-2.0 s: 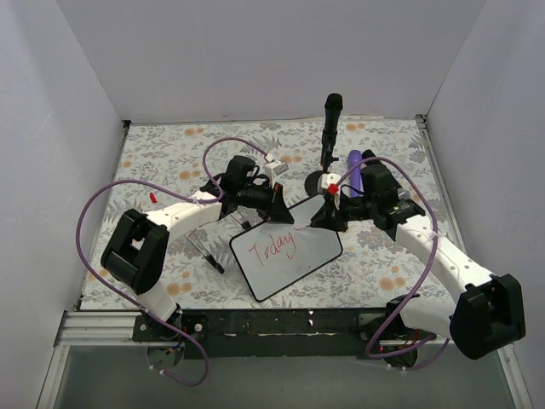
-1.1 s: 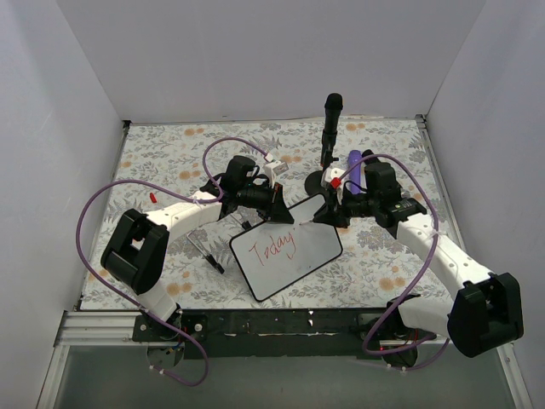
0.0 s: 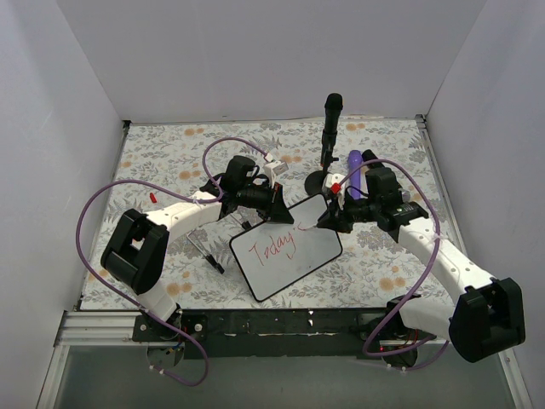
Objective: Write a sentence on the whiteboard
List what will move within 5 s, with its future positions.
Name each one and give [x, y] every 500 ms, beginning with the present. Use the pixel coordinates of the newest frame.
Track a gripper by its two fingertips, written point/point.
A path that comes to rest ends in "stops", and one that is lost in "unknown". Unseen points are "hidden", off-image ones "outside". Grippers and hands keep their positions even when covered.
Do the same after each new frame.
red whiteboard marker: [328, 223] [327, 226] [326, 229] [325, 232] [324, 238] [324, 239] [324, 239] [324, 239] [320, 244] [314, 253] [306, 250]
robot's right gripper: [317, 223]/[318, 221] [317, 227]/[318, 225] [313, 231]/[314, 229] [316, 232]/[316, 230] [316, 238]/[316, 236] [316, 239]/[316, 237] [317, 240]/[317, 238] [317, 240]/[316, 238] [317, 240]/[316, 237] [309, 251]/[309, 248] [296, 261]/[295, 258]

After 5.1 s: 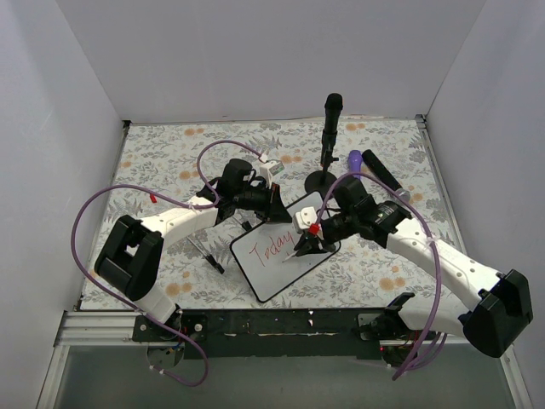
red whiteboard marker: [303, 249] [311, 242] [299, 254] [291, 263] [292, 264] [295, 266] [295, 258] [296, 259] [297, 266] [298, 266] [300, 258]
robot's right gripper: [294, 253]/[294, 251] [302, 243]/[302, 241] [285, 264]/[284, 262] [280, 267]/[279, 265] [280, 267]/[279, 264] [285, 271]/[284, 269] [283, 261]/[283, 259] [284, 262]/[284, 260] [288, 273]/[287, 271] [280, 272]/[279, 270] [290, 263]/[289, 261]

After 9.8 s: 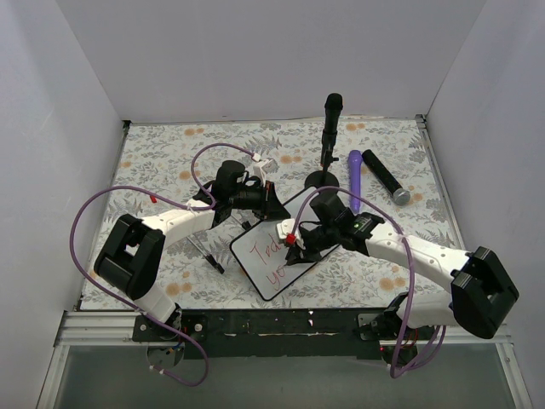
red whiteboard marker: [297, 257] [305, 251] [303, 253] [305, 255] [307, 256] [307, 253] [307, 252] [309, 255] [305, 253] stops
robot's right gripper: [286, 262]/[286, 260] [296, 254]/[295, 251] [293, 256]/[293, 253] [296, 261]/[296, 259] [297, 260]/[297, 258] [297, 254]/[296, 252] [297, 254]/[297, 251] [301, 258]/[301, 256] [294, 259]/[294, 256] stops

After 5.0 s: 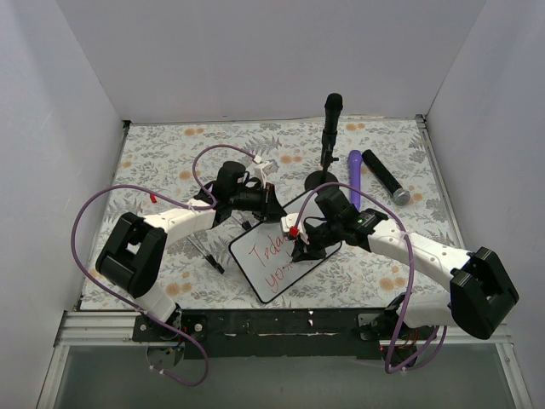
red whiteboard marker: [302, 255] [304, 256] [305, 257] [308, 255] [312, 249] [313, 249] [312, 252] [310, 253] [308, 251] [311, 255] [312, 258]
robot's right gripper: [292, 259]/[292, 256] [294, 261]/[294, 259] [295, 261]/[295, 259] [298, 258]/[297, 256] [303, 249]/[303, 247] [304, 252]/[304, 249] [305, 251]/[304, 249] [300, 255]/[300, 252] [299, 253]/[299, 251] [302, 260]/[302, 257] [302, 261]/[302, 259]

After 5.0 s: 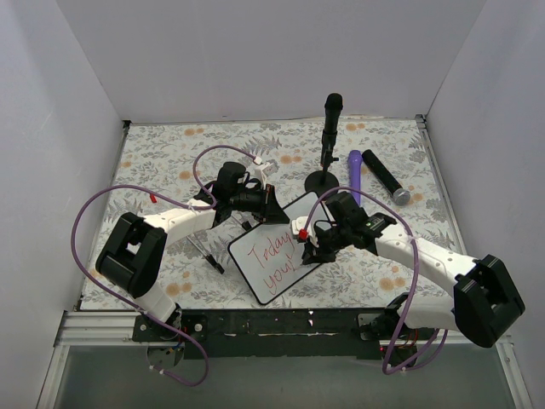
red whiteboard marker: [312, 258] [310, 251] [314, 250] [318, 249] stops
robot's right gripper: [302, 261]/[302, 259] [301, 252]/[301, 250] [304, 258]/[303, 255] [309, 248]/[309, 245] stops

